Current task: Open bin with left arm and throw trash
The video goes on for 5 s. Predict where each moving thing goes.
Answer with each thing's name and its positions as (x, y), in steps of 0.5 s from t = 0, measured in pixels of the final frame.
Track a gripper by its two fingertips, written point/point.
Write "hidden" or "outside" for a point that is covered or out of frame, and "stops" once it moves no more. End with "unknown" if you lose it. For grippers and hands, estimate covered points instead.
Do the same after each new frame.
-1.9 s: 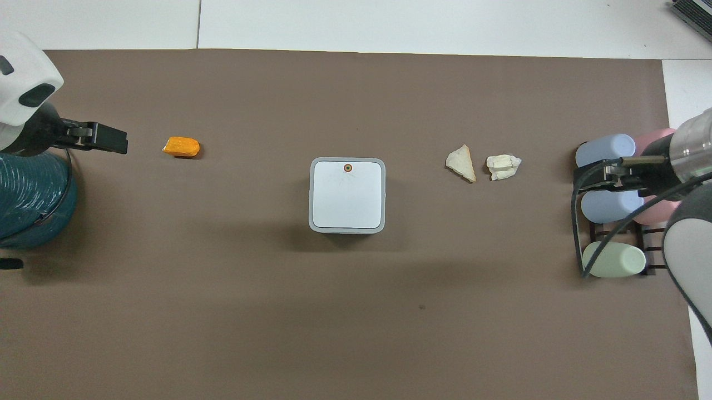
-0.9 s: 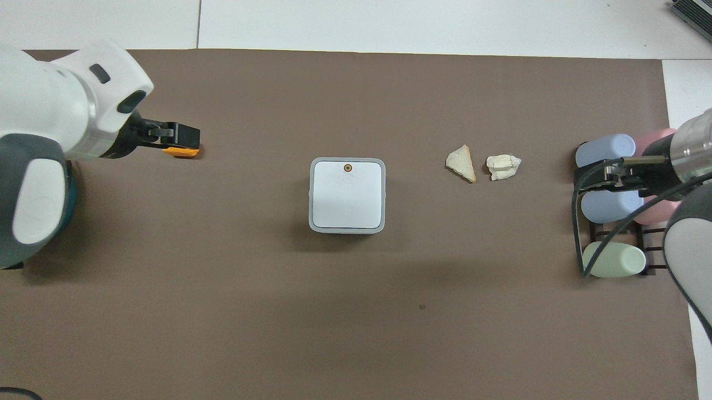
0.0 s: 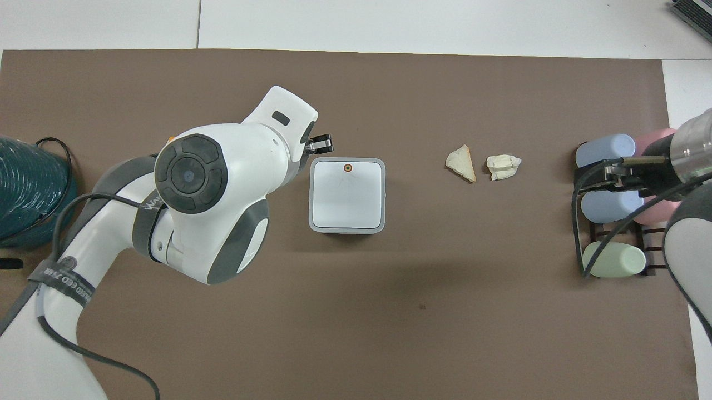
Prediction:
crumpled white paper: (503, 167) (503, 167) (503, 167) (504, 166) (508, 159) (483, 143) (426, 144) (375, 164) (359, 169) hidden (364, 206)
robot's left gripper: (311, 143)/(309, 144) (337, 157)/(336, 157) (351, 168)/(350, 168) (351, 170)/(349, 170) (288, 133)/(271, 136) (221, 114)/(179, 116) (203, 126)/(160, 123) (196, 133)/(156, 127) (196, 144)/(156, 138) stops
robot's right gripper: (640, 190)/(580, 187) (624, 170)/(568, 167) (562, 151)/(518, 149) (528, 163)/(491, 162) (512, 166)/(502, 165) (482, 151)/(478, 152) (423, 155)/(418, 155) (377, 175)/(372, 175) (374, 180)/(351, 180) (383, 178)/(344, 178) (452, 141)/(414, 139)

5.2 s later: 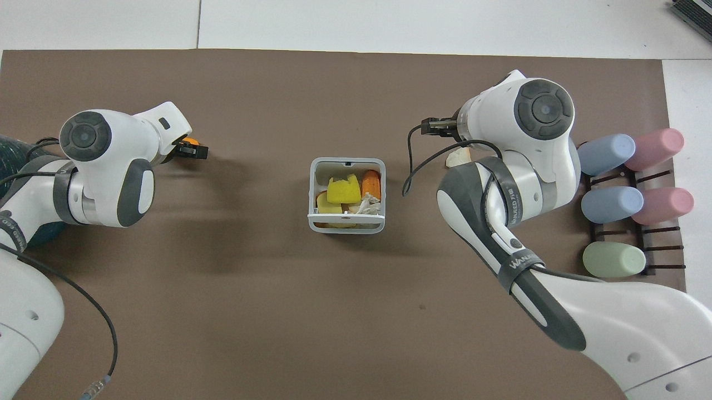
orange food scrap: (181, 147) (181, 146) (193, 126) (283, 149) hidden hidden (363, 184) (363, 184) (360, 183) stops
triangular bread piece: (461, 163) (461, 163) (461, 163) (456, 164) (459, 158) (468, 145) (456, 141) (387, 166) (350, 191) stops
robot's left gripper: (198, 148)/(162, 142) (195, 147)/(168, 142) (209, 124)/(178, 119) (297, 142)/(264, 143) (354, 183)/(321, 184) (368, 186)/(322, 188) (316, 152)/(267, 158) (174, 137)/(116, 132) (129, 153)/(69, 143) (141, 150)/(82, 140) (144, 149)/(86, 142)
robot's right gripper: (468, 131)/(432, 130) (473, 136)/(441, 135) (476, 150)/(448, 148) (458, 151)/(453, 150) (460, 144)/(457, 143) (471, 127)/(467, 127) (458, 121)/(453, 121) (390, 144)/(385, 144) (357, 165)/(350, 163) (379, 164)/(340, 157) (440, 146)/(395, 136)

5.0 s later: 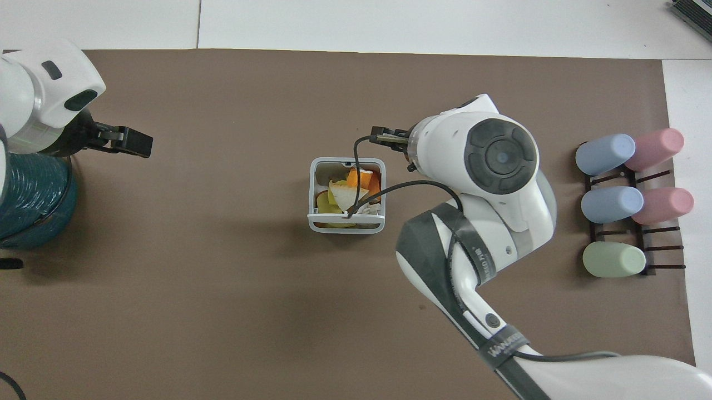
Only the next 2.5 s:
robot's right gripper: (430, 148)/(385, 137) (546, 148)/(496, 137) (623, 146)/(565, 137) (633, 176)/(574, 167) (621, 184)/(562, 178) (615, 189)/(557, 184)

